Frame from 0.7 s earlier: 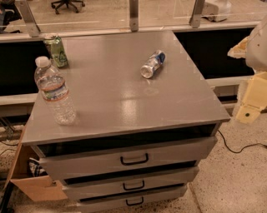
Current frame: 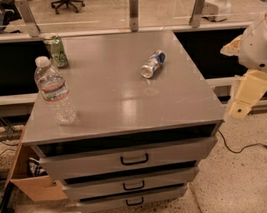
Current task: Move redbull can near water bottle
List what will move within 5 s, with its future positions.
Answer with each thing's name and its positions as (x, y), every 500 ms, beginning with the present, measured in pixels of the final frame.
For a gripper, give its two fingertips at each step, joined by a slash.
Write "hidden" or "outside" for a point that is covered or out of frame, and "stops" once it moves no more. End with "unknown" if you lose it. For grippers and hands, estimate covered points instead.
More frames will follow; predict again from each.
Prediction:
blue and silver Red Bull can: (153, 64) (153, 64) (153, 64) (153, 64) (153, 64) (153, 64) (151, 62) (153, 62) (155, 61) (152, 61) (139, 64)
robot gripper: (231, 122)/(221, 52) (206, 98)/(199, 42) (190, 86)/(183, 37) (178, 81)/(168, 36) (165, 75)/(154, 35) (157, 73)/(149, 45) (154, 69)/(149, 55) (156, 68)/(150, 55) (158, 67)/(151, 55) (155, 68)/(147, 55) (143, 70)/(133, 56)

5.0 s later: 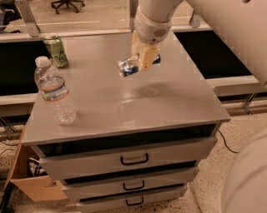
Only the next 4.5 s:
blue and silver Red Bull can: (139, 64) (126, 71) (112, 79) (104, 85) (101, 92) (101, 94) (101, 95) stops
robot gripper: (143, 70)/(133, 56) (130, 78)/(120, 63) (116, 85)/(107, 70) (108, 91)/(98, 76) (106, 99)/(96, 83) (106, 101)/(97, 84) (107, 104)/(97, 86) (110, 108)/(94, 82) (120, 109)/(94, 71) (134, 105)/(107, 62)

